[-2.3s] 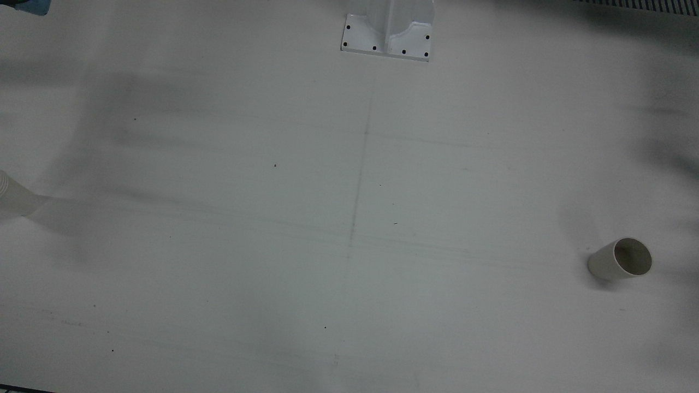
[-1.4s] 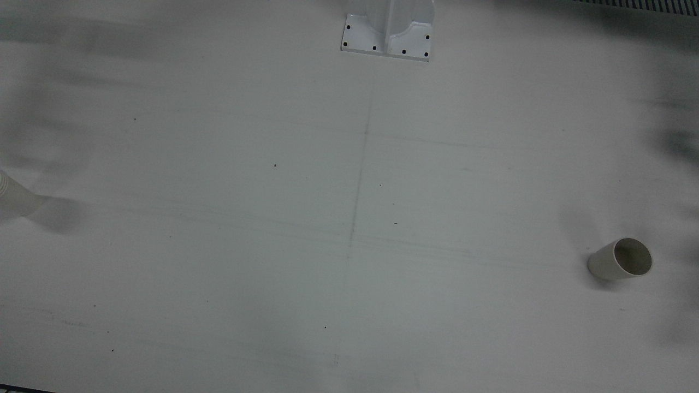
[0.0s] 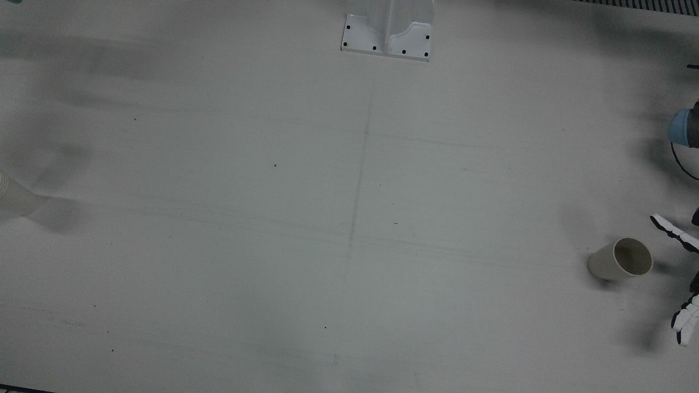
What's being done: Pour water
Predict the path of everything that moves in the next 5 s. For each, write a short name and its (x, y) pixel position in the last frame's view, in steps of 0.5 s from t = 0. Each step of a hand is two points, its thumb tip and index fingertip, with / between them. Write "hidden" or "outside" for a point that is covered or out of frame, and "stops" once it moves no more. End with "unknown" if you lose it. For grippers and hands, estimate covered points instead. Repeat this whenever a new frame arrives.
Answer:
beige cup: (620, 260) (620, 260) (620, 260) (620, 260) (621, 259) (621, 258) (622, 258) (624, 259) (625, 260) (630, 262) (636, 266)
right robot hand: (652, 216)/(674, 326) (634, 216)/(646, 322) (625, 214)/(632, 316) (617, 212)/(621, 310) (614, 211)/(613, 297) (614, 211)/(609, 278) (613, 214)/(607, 267) (611, 224)/(608, 267) (609, 233)/(610, 268) (612, 239)/(615, 272) (619, 243)/(623, 276)

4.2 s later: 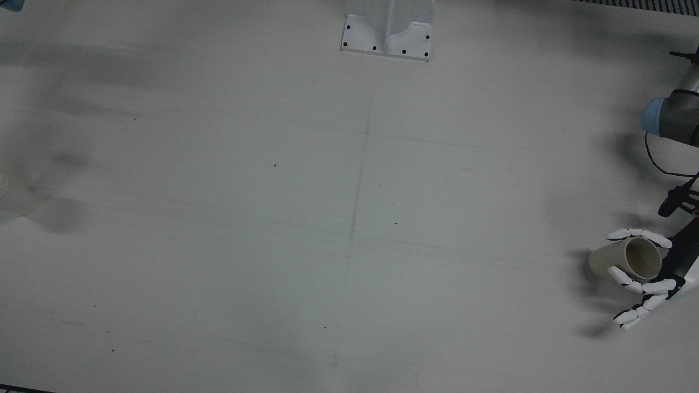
beige cup: (626, 260) (632, 263) (638, 267) (643, 270) (640, 268) (633, 265) (619, 260) (563, 246) (507, 231) (463, 210) (449, 199)
white ribbed paper cup: (9, 193) (8, 193) (7, 193) (8, 192) (11, 190) hidden hidden hidden (47, 202) (210, 185) (304, 176)
left robot hand: outside outside outside (38, 173)/(6, 231) (49, 186)/(17, 238) outside outside outside (91, 230)/(79, 241) (225, 196)/(228, 228) (297, 171)/(309, 219)
right robot hand: (608, 237)/(611, 269) (615, 241)/(618, 273) (621, 245)/(626, 278) (626, 248)/(632, 282) (624, 246)/(629, 281) (616, 241)/(620, 277) (601, 235)/(605, 272) (544, 220)/(543, 256) (486, 204)/(481, 239) (444, 183)/(435, 217) (432, 173)/(422, 207)

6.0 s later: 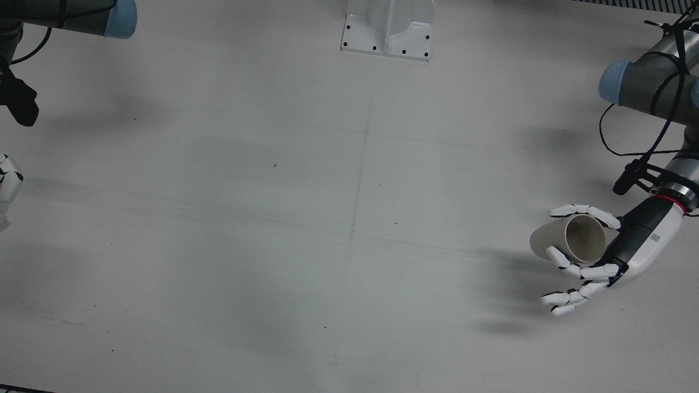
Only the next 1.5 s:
beige cup: (569, 239) (614, 237) (629, 234) (631, 236)
right robot hand: (549, 214)/(548, 249) (594, 212)/(597, 246) (605, 209)/(610, 243) (607, 212)/(612, 245)

